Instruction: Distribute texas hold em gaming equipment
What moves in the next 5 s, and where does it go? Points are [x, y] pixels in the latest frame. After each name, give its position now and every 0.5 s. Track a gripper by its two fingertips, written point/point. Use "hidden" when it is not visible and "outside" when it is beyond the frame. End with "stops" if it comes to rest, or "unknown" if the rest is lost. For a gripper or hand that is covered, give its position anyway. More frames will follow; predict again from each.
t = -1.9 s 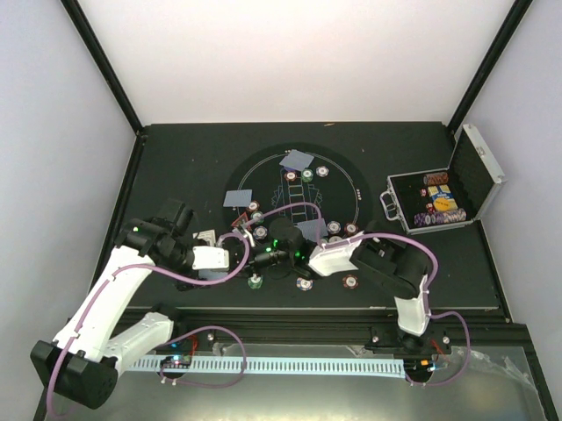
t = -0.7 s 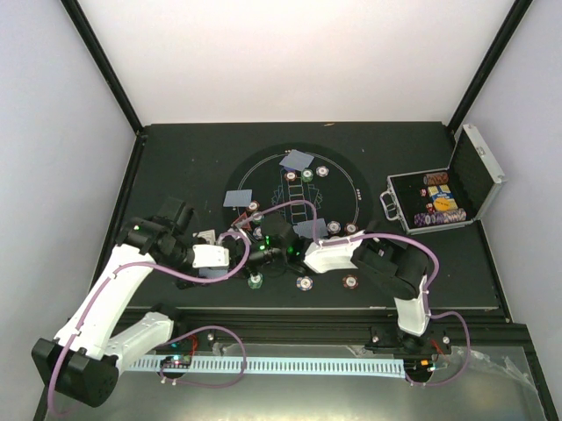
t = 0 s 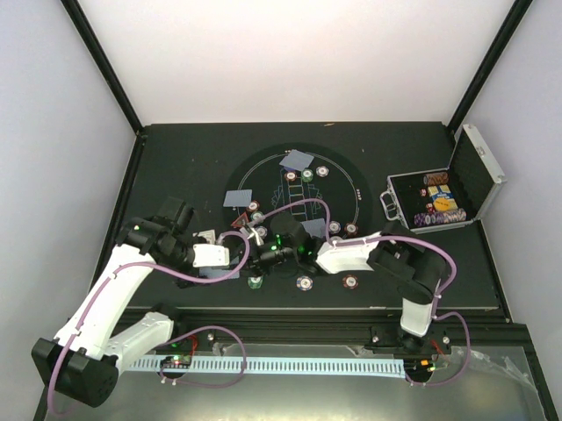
black-pip playing card with blue back: [226, 268] [231, 266] [236, 262] [253, 243] hidden hidden hidden hidden [275, 203] stops
right gripper: [228, 263]/[230, 267] [232, 261]/[234, 264] [236, 259]/[238, 262] [257, 236]/[259, 239] [263, 214]/[266, 216] [274, 203]/[277, 205] [274, 205]/[278, 206] [274, 202]/[284, 204] [288, 176]/[295, 186] [288, 180]/[294, 194] [273, 218]/[282, 232]

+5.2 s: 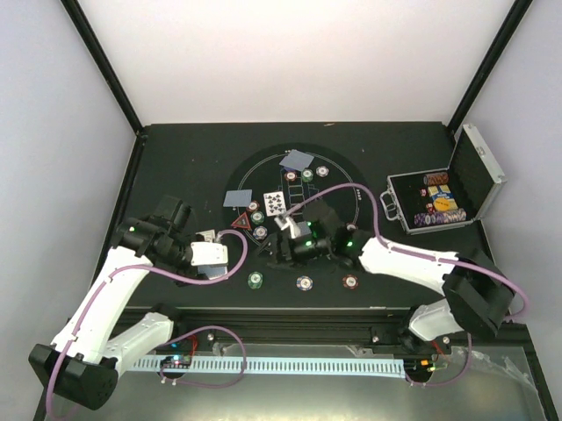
black-pip playing card with blue back: [212, 267] [212, 267] [212, 267] [212, 266] [212, 266] [213, 266] [222, 265] [228, 260] [254, 213] hidden hidden
right gripper: [256, 252]/[268, 266] [236, 265]/[242, 278] [224, 270]/[229, 283] [217, 270]/[223, 283] [214, 264]/[219, 275] [215, 260]/[218, 264] [224, 259]/[226, 263] [231, 254]/[232, 257] [260, 207]/[262, 211] [289, 202]/[293, 203] [288, 204]/[292, 205]

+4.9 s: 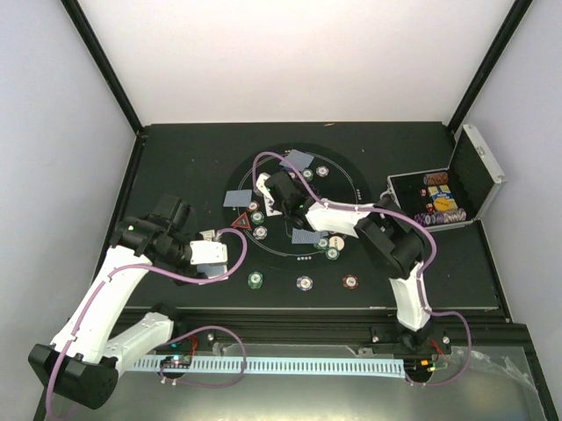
black-pip playing card with blue back: [212, 266] [212, 266] [212, 266] [212, 266] [212, 265] [212, 264] [212, 263] [212, 263] [212, 263] [220, 263] [223, 263]
right gripper: [288, 203]/[292, 204] [289, 204]/[292, 205] [286, 205]/[297, 204] [280, 174]/[291, 185] [278, 187]/[284, 201] [255, 219]/[260, 231] [232, 247]/[237, 258] [216, 256]/[220, 265] [216, 258]/[218, 262] [223, 258]/[225, 261] [227, 257]/[229, 261]

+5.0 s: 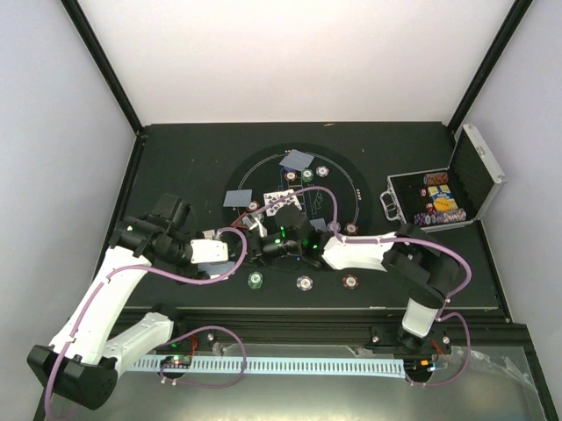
black-pip playing card with blue back: [223, 263] [235, 254] [263, 208] hidden [298, 192] hidden [297, 202] stops
right gripper: [227, 257]/[229, 261] [242, 246]/[244, 250] [270, 202]/[272, 205] [292, 192]/[296, 194] [296, 198]/[301, 198] [293, 200]/[303, 201] [290, 173]/[300, 183] [285, 176]/[291, 190] [257, 215]/[265, 226] [238, 234]/[244, 245] [218, 253]/[223, 263]

